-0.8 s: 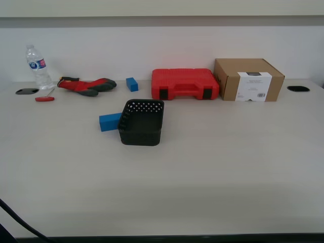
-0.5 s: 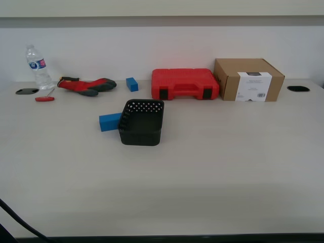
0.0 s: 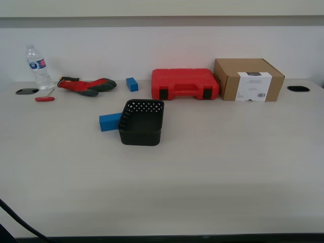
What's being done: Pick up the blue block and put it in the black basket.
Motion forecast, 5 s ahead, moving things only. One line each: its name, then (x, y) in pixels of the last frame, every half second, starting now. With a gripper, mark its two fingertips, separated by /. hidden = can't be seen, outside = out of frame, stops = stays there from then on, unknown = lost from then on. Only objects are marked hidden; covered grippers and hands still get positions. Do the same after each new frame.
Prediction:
blue block: (112, 121) (112, 121) (112, 121) (112, 120) (112, 120) (116, 114) (137, 109) (149, 107) (153, 118) (155, 123) (155, 123)
black basket: (141, 123) (141, 123) (141, 123) (141, 123) (141, 123) (148, 123) stops
robot's left gripper: outside (89, 73)/(89, 73) (108, 101)/(108, 101) (107, 110)/(107, 111) (106, 118)/(113, 131) (113, 120)/(117, 124) (132, 82)/(136, 86) (146, 112)/(150, 117) (144, 108)/(151, 118) (151, 113)/(151, 113) (151, 113)/(151, 113)

